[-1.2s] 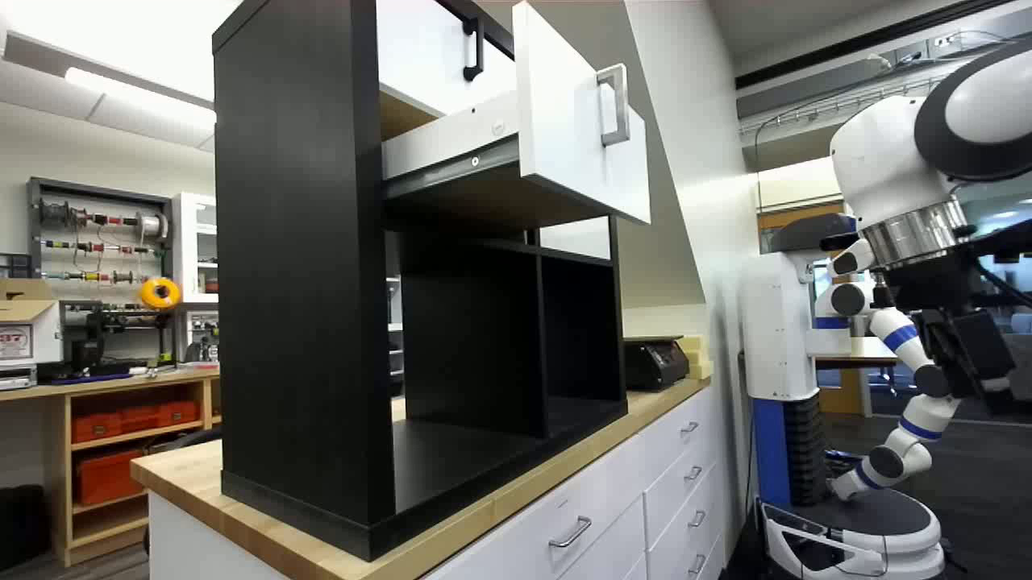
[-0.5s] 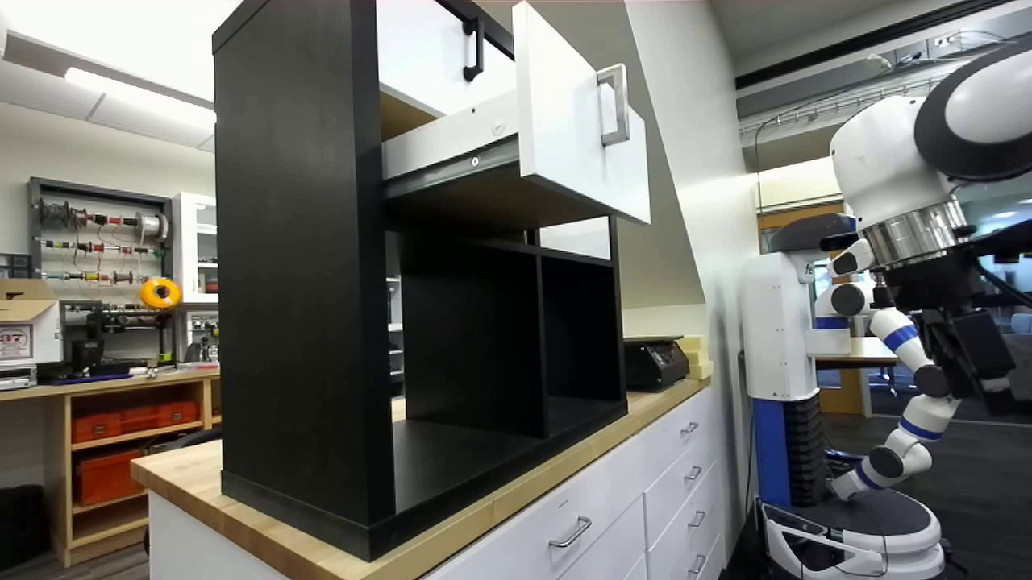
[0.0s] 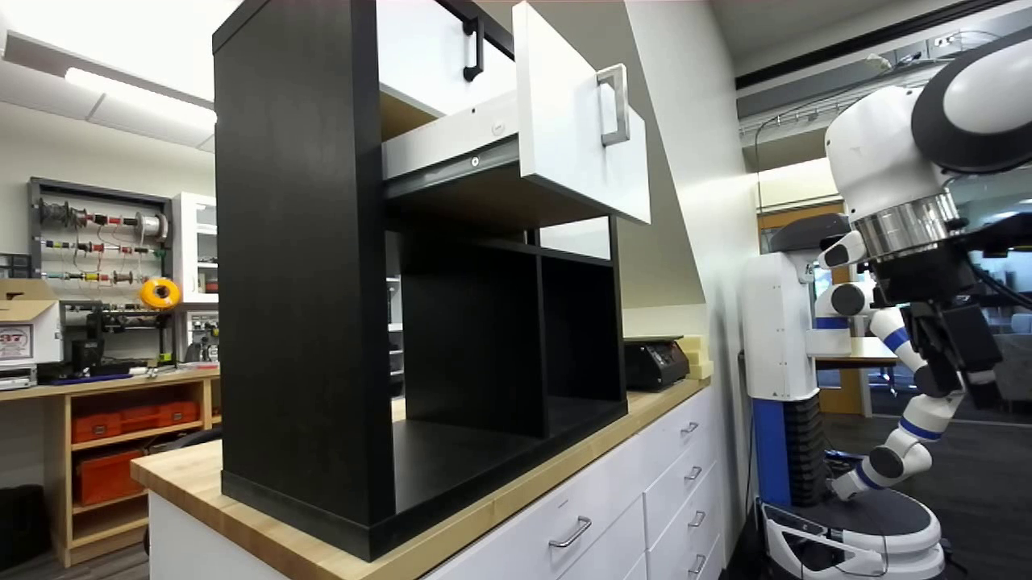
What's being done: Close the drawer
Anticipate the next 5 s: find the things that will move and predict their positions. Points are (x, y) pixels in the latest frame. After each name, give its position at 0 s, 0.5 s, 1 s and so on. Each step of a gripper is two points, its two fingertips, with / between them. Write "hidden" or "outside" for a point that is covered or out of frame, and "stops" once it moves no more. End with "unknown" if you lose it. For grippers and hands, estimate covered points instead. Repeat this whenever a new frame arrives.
gripper: (950, 389)/(986, 406) (890, 349)/(918, 360) (841, 301)/(856, 302) (804, 249)/(808, 240) (752, 194)/(746, 178) (699, 181)/(686, 166) (673, 181)/(656, 171) (662, 177)/(645, 168) (662, 177)/(645, 168) (653, 135)/(635, 121) (631, 125)/(607, 111)

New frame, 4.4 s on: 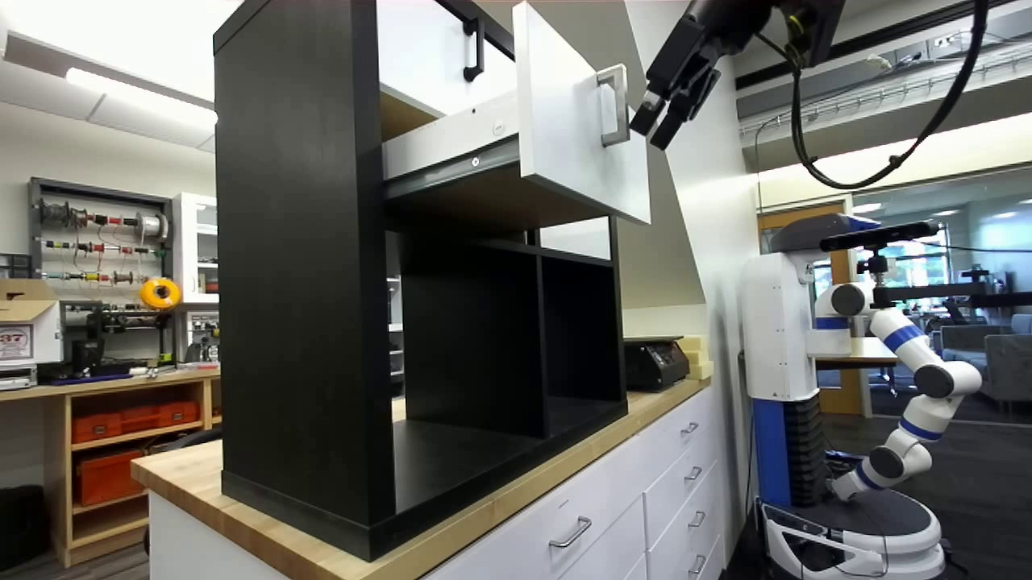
white drawer with silver handle: (529, 135) (526, 136) (520, 139) (514, 140) (511, 141) (506, 145) (490, 152) (472, 160) (457, 165) (448, 169) (448, 169)
gripper: (656, 147)/(638, 134) (637, 120)/(615, 105) (608, 140)/(586, 130) (584, 105)/(575, 100) (578, 91)/(573, 88) (572, 100)/(567, 97) (546, 110)/(541, 107) (516, 121)/(511, 118) (492, 131)/(487, 128) (473, 140)/(467, 138) (484, 141)/(469, 137)

